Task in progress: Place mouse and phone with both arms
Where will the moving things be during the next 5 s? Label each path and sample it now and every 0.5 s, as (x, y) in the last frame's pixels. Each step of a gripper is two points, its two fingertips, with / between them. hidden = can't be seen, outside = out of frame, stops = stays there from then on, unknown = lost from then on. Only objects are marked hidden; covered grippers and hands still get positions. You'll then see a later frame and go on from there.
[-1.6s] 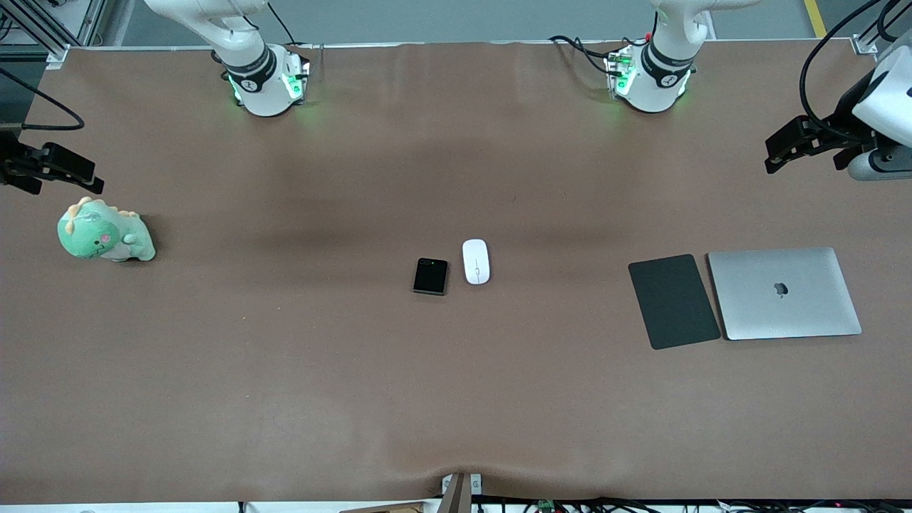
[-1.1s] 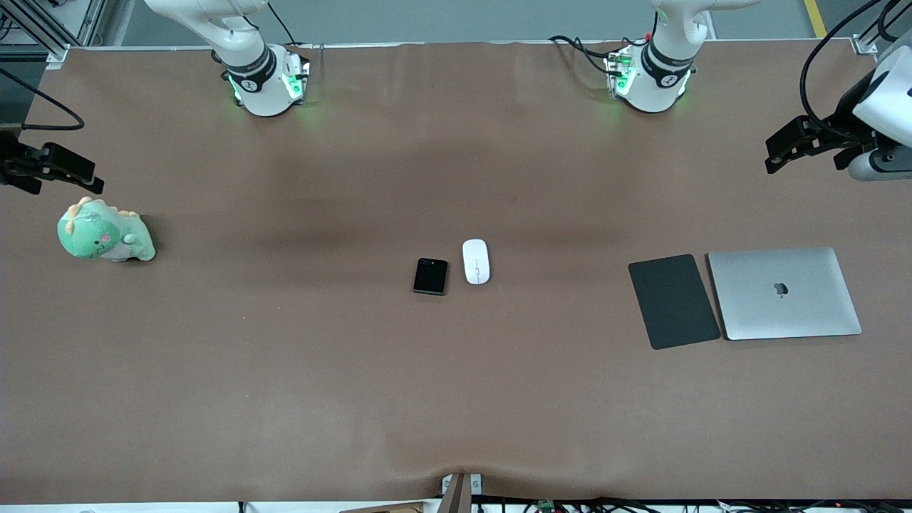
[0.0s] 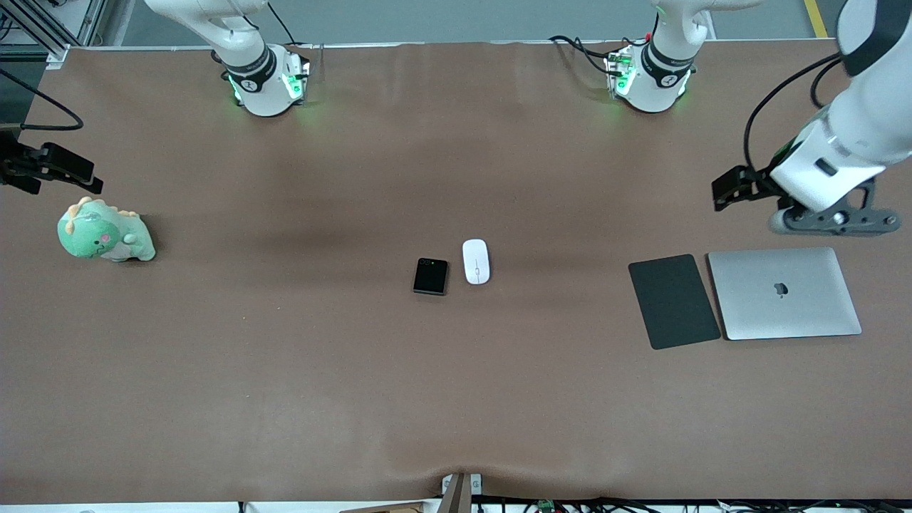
robot's left gripper: (719, 206)/(777, 208) (647, 242)/(699, 243) (560, 264)/(607, 261) (504, 272)/(546, 267) (482, 270)/(522, 265) (464, 269)/(502, 265) (461, 270)/(498, 266) (457, 269)/(493, 265) stops

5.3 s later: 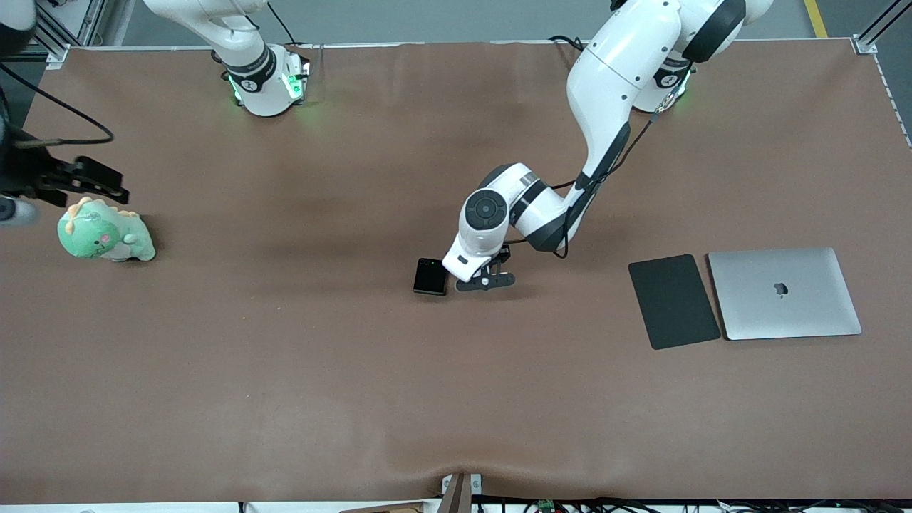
white computer mouse: hidden hidden hidden hidden hidden (589, 284) (634, 290) (666, 295) (682, 302) stops
robot's left gripper: (462, 268)/(487, 264) (464, 270)/(487, 267) (464, 272)/(487, 269) (477, 285)/(500, 280) (521, 291)/(548, 287) (580, 297)/(607, 294) (620, 299)/(647, 296) (654, 301)/(681, 300) (666, 310)/(692, 309) stops
robot's right gripper: (69, 202)/(125, 199) (172, 255)/(224, 245) (261, 286)/(306, 271) (318, 298)/(361, 288) (381, 295)/(420, 288) (411, 289)/(447, 282) (406, 291)/(442, 288) (408, 290)/(444, 290) (413, 286)/(450, 287) (420, 292)/(450, 292) (375, 309)/(407, 313)

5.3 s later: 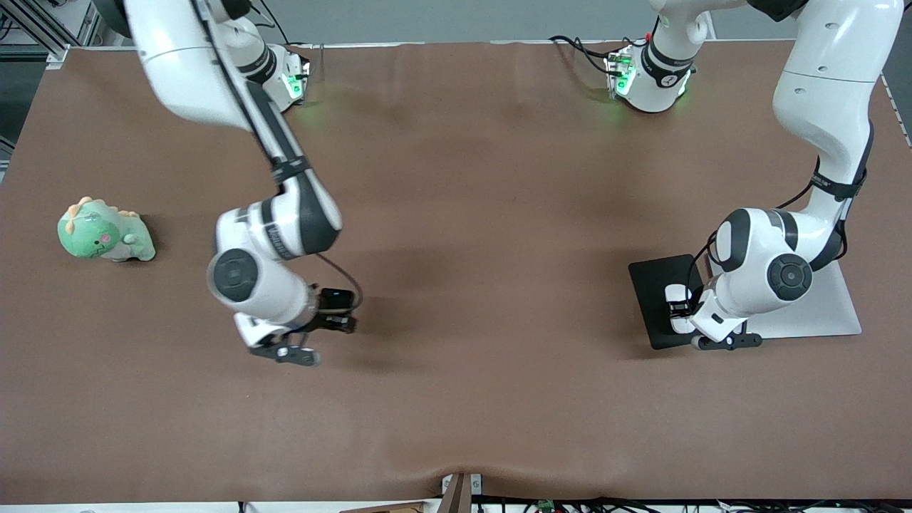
small black phone: (335, 306) (252, 296) (199, 284) (192, 277) (180, 269) stops
robot's left gripper: (667, 316)/(691, 314) (663, 315)/(687, 313) (662, 314)/(686, 312) (662, 314)/(686, 312) (662, 313)/(686, 312) (661, 313)/(685, 312) (663, 313)/(688, 312) (661, 313)/(693, 311) (662, 318)/(700, 316) (691, 319)/(734, 316) (727, 309)/(777, 305)
robot's right gripper: (314, 323)/(346, 329) (235, 310)/(266, 314) (183, 296)/(211, 297) (174, 289)/(201, 290) (163, 281)/(190, 282) (156, 278)/(189, 280) (157, 291)/(193, 289) (149, 290)/(189, 287) (121, 261)/(165, 259) (85, 222)/(134, 219) (61, 187)/(112, 188)

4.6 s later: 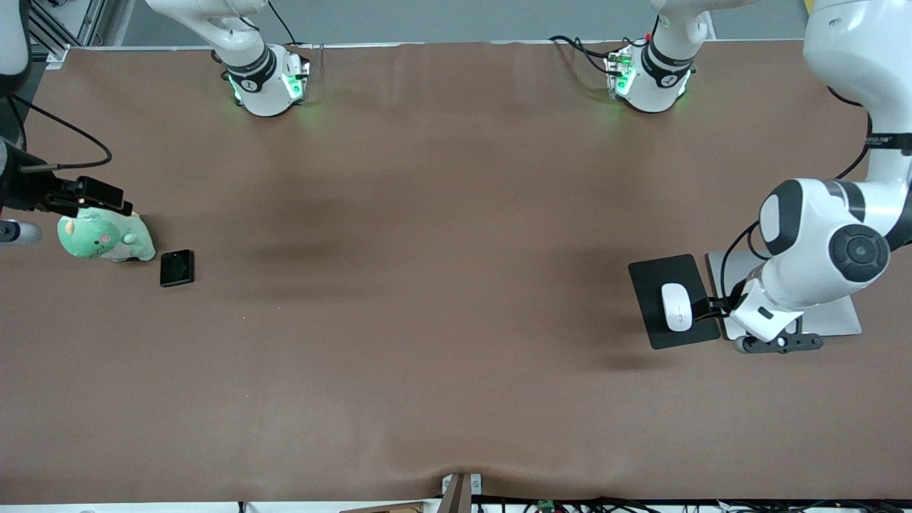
robot's left gripper: (699, 318)/(743, 316) (737, 300)/(789, 295) (762, 254)/(821, 249) (773, 205)/(835, 200) (759, 180)/(821, 177) stops
robot's right gripper: (79, 211)/(129, 209) (56, 184)/(108, 187) (44, 178)/(98, 181) (41, 174)/(96, 177) (35, 172)/(92, 176) stops

